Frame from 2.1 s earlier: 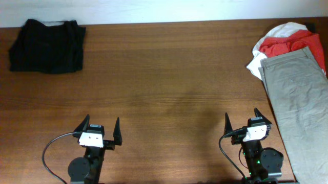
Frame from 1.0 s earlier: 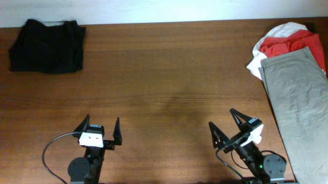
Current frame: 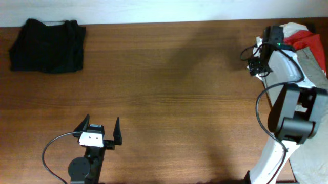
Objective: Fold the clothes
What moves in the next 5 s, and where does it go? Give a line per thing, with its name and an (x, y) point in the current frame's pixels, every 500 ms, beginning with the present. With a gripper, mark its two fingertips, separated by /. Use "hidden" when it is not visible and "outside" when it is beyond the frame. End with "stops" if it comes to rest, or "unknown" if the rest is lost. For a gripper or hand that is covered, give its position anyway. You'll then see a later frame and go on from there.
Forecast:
khaki shorts: (304, 117) (304, 117) (304, 117) (304, 117) (304, 117) (306, 117) (287, 111) (198, 88) (172, 90) (174, 88) (176, 85)
robot's right gripper: (255, 68)/(277, 63) (261, 74)/(277, 71) (262, 74)/(271, 73) (263, 73)/(271, 72) (263, 73)/(271, 72) (268, 69)/(270, 69) (286, 35)/(286, 35) (128, 61)/(128, 61) (184, 41)/(209, 38) (227, 81)/(245, 86) (233, 75)/(233, 75)

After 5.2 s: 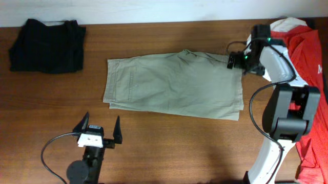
khaki shorts: (177, 84) (177, 84) (177, 84) (163, 83) (146, 81) (156, 80) (165, 78) (138, 77) (150, 77) (158, 78) (161, 79)
robot's left gripper: (89, 113)/(117, 117) (94, 68)/(122, 74) (102, 88)/(120, 85) (129, 89)/(129, 89) (83, 69)/(83, 69) (154, 58)/(154, 58) (133, 62)/(133, 62) (90, 57)/(90, 57) (148, 58)/(148, 58) (167, 71)/(167, 71) (164, 75)/(184, 77)
robot's right gripper: (228, 64)/(250, 69) (237, 36)/(261, 42) stops

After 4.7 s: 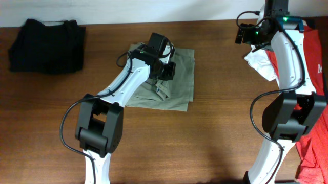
khaki shorts: (160, 78) (161, 80) (162, 80) (165, 81) (153, 75) (112, 55) (75, 39) (67, 37) (62, 39) (52, 42) (53, 45)
robot's left gripper: (172, 75)/(172, 75) (156, 71)/(176, 72) (180, 94)/(182, 94) (157, 64)/(179, 65) (130, 82)/(147, 77) (129, 70)/(129, 70) (62, 33)/(62, 33) (54, 27)/(54, 27) (42, 29)/(42, 29) (11, 45)/(31, 36) (44, 49)/(45, 48)

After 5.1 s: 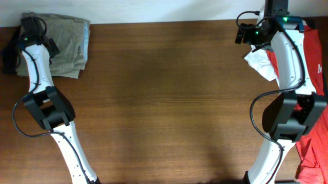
khaki shorts: (53, 45) (54, 45) (59, 44) stops
robot's left gripper: (47, 55)/(47, 55) (59, 59)/(59, 59) (69, 56)/(69, 56) (36, 68)/(36, 68) (28, 68)/(28, 68) (32, 50)/(46, 29) (31, 50)/(45, 30) (31, 50)/(45, 30) (31, 50)/(45, 30) (31, 50)/(45, 30) (53, 68)/(69, 47)
robot's right gripper: (237, 36)/(261, 42) (237, 36)/(261, 42) (237, 36)/(261, 42) (237, 36)/(261, 42) (237, 36)/(261, 42) (228, 53)/(250, 60) (252, 74)/(284, 80) (241, 111)/(269, 111) (227, 112)/(252, 107) stops

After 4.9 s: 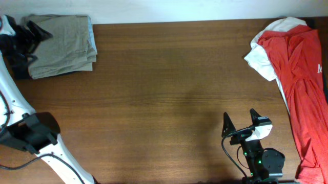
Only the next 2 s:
robot's left gripper: (39, 57)/(53, 36) (97, 110)/(123, 108) (85, 114)/(110, 113) (80, 120)/(105, 115) (80, 120)/(105, 115)

